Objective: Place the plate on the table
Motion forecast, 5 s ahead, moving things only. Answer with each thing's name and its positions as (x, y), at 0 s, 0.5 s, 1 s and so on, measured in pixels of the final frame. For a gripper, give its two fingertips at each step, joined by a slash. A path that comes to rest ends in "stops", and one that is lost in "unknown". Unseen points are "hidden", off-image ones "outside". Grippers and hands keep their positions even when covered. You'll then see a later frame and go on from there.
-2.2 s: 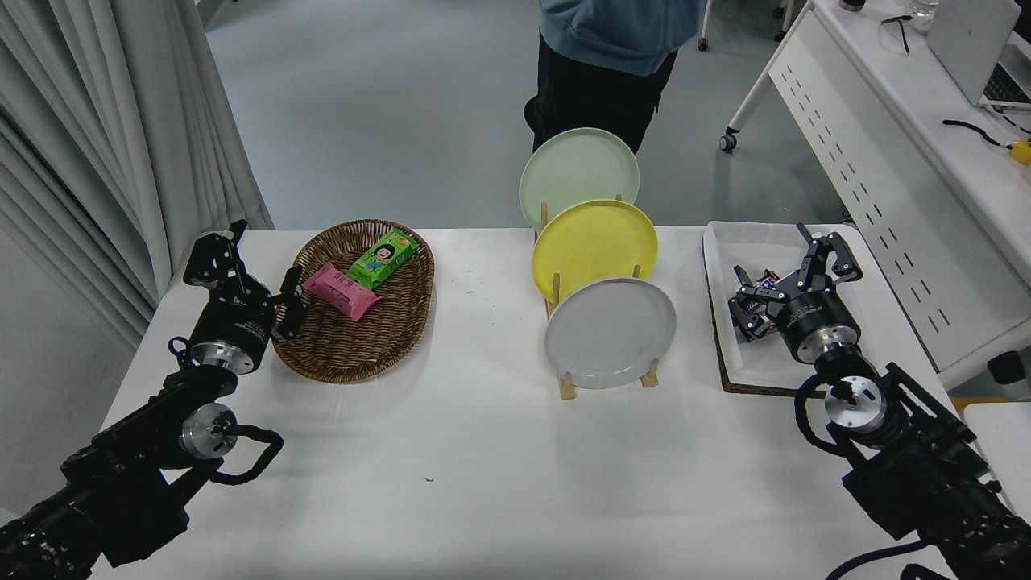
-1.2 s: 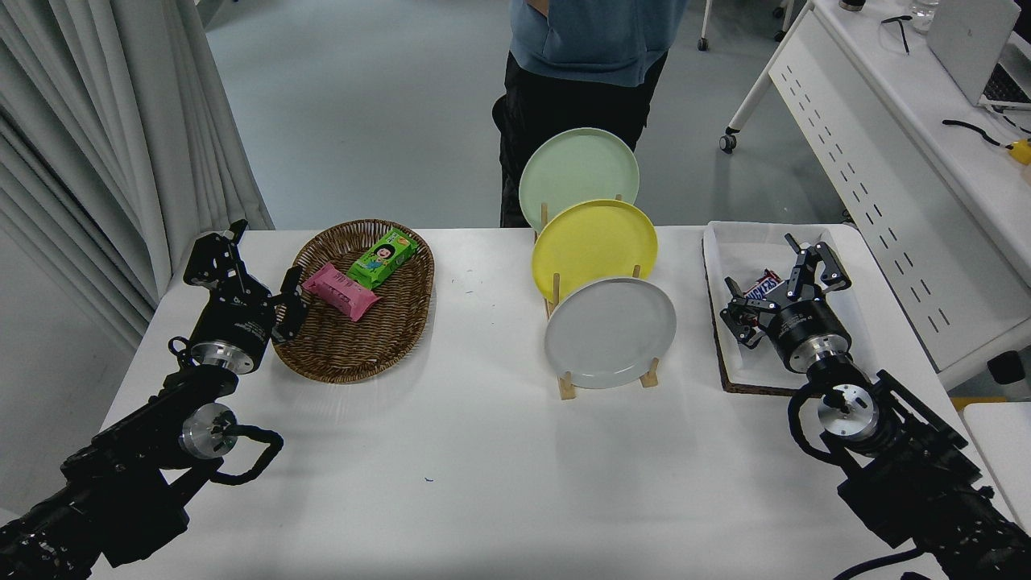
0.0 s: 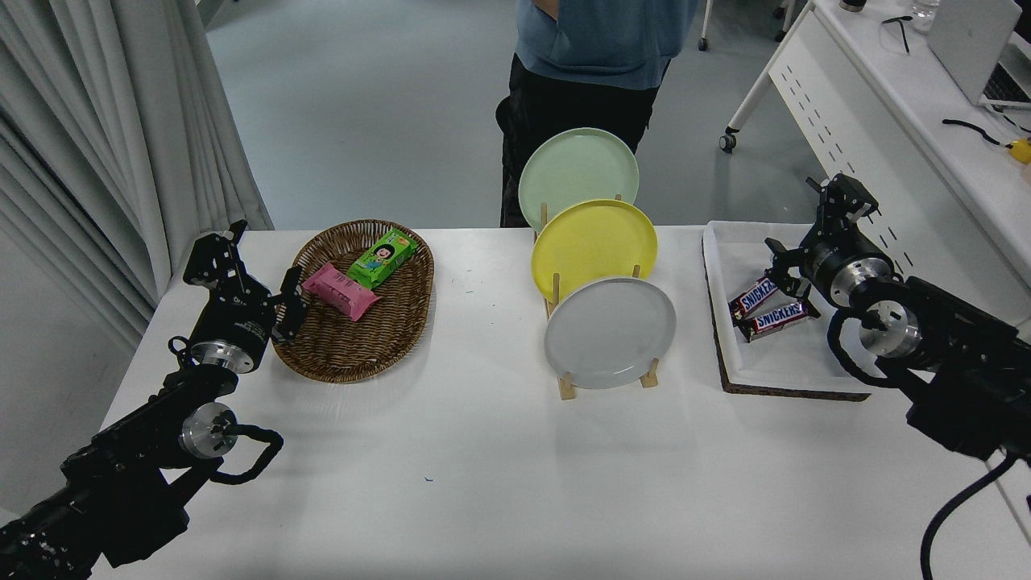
robot's right gripper: (821, 180)/(781, 235) (803, 149)/(793, 211) (771, 162)/(769, 223) (763, 138)/(761, 204) (742, 218)/(754, 285) (679, 203)/(681, 272) (652, 239)/(647, 306) (638, 231)/(627, 297) (655, 234)/(642, 298) (659, 240)/(646, 298) (658, 244)/(646, 297)

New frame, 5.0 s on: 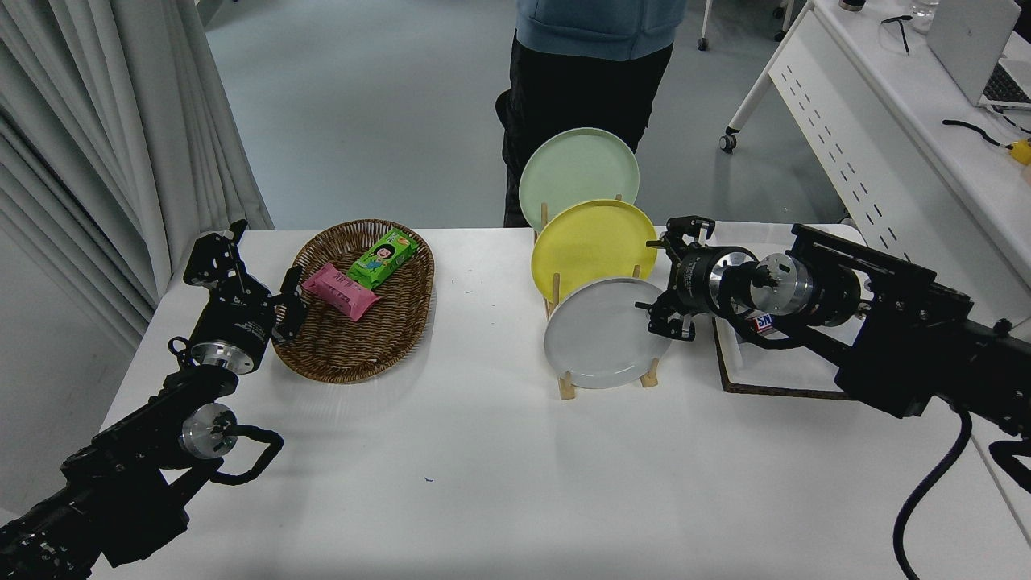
grey plate: (611, 333) (611, 333) (611, 333) (611, 333) (611, 333) (611, 333) (611, 333) (610, 333) (608, 333) (609, 332) (612, 286)
robot's right gripper: (658, 244)/(646, 297) (642, 253)/(634, 292) (636, 254)/(628, 292) (627, 262)/(622, 289) (624, 265)/(620, 288) (623, 270)/(620, 286) (623, 271)/(621, 285) (622, 272)/(621, 279) (626, 273)/(626, 276) (626, 269)/(626, 269) (634, 218)/(634, 218)

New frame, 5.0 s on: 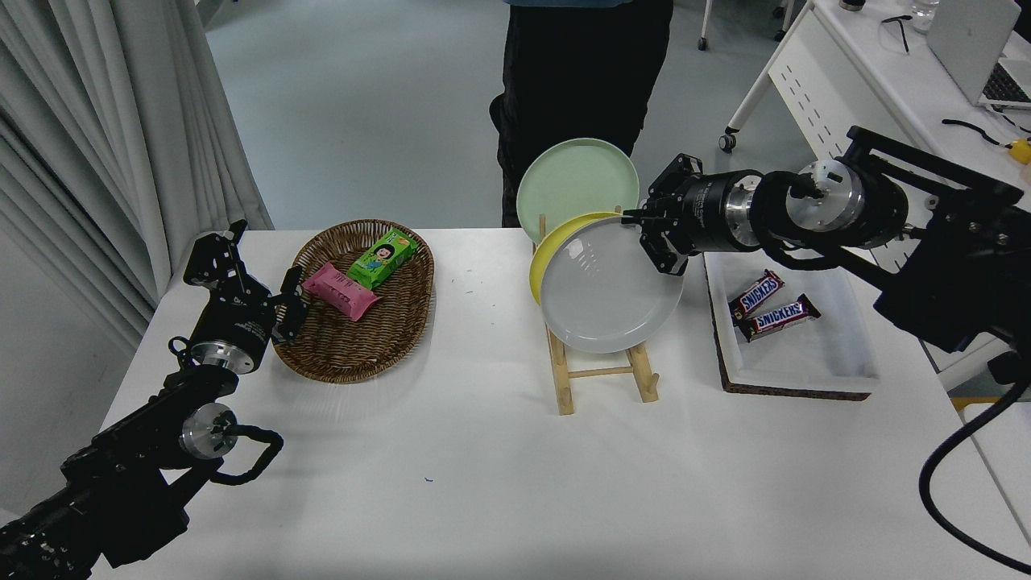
grey plate: (612, 285) (608, 251) (562, 253) (496, 317) (428, 395) (435, 431) (461, 454) (502, 464) (529, 462) (529, 469) (528, 476)
robot's right gripper: (634, 216)/(634, 216) (638, 170)/(638, 170) (591, 175)/(591, 175) (525, 224)/(525, 224) (472, 314)/(472, 314) (480, 362)/(480, 362) (504, 392)/(504, 392) (547, 413)/(547, 413) (580, 409)/(580, 409) (578, 417)/(578, 417) (574, 424)/(574, 424)

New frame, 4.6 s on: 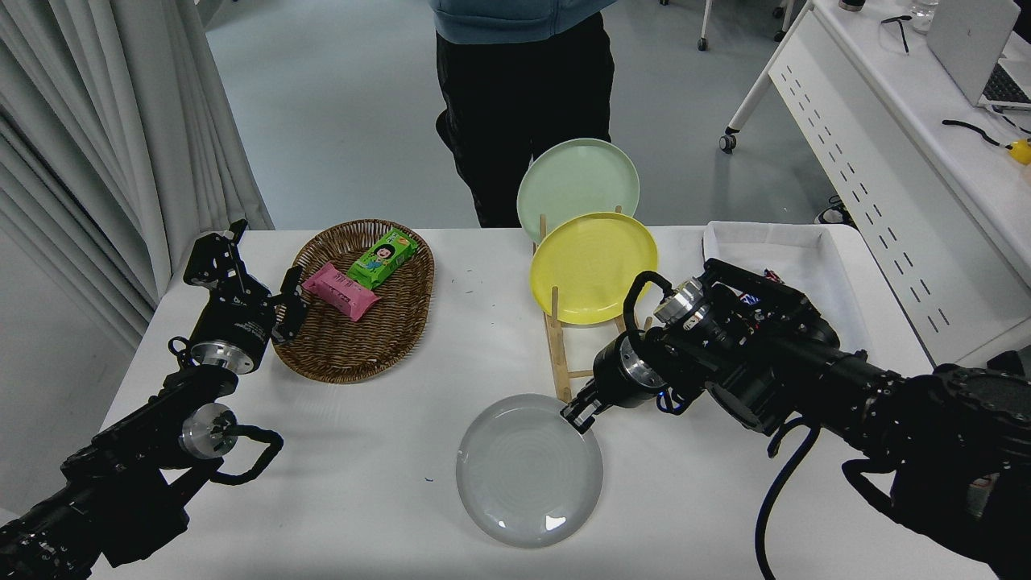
robot's right gripper: (576, 419)/(576, 419) (574, 425)/(574, 425) (596, 402)/(560, 444) (578, 407)/(543, 451) (540, 405)/(509, 456) (498, 328)/(471, 386) (495, 175)/(465, 242) (606, 31)/(551, 95) (733, 0)/(665, 57) (777, 81)/(714, 131) (800, 170)/(743, 215)

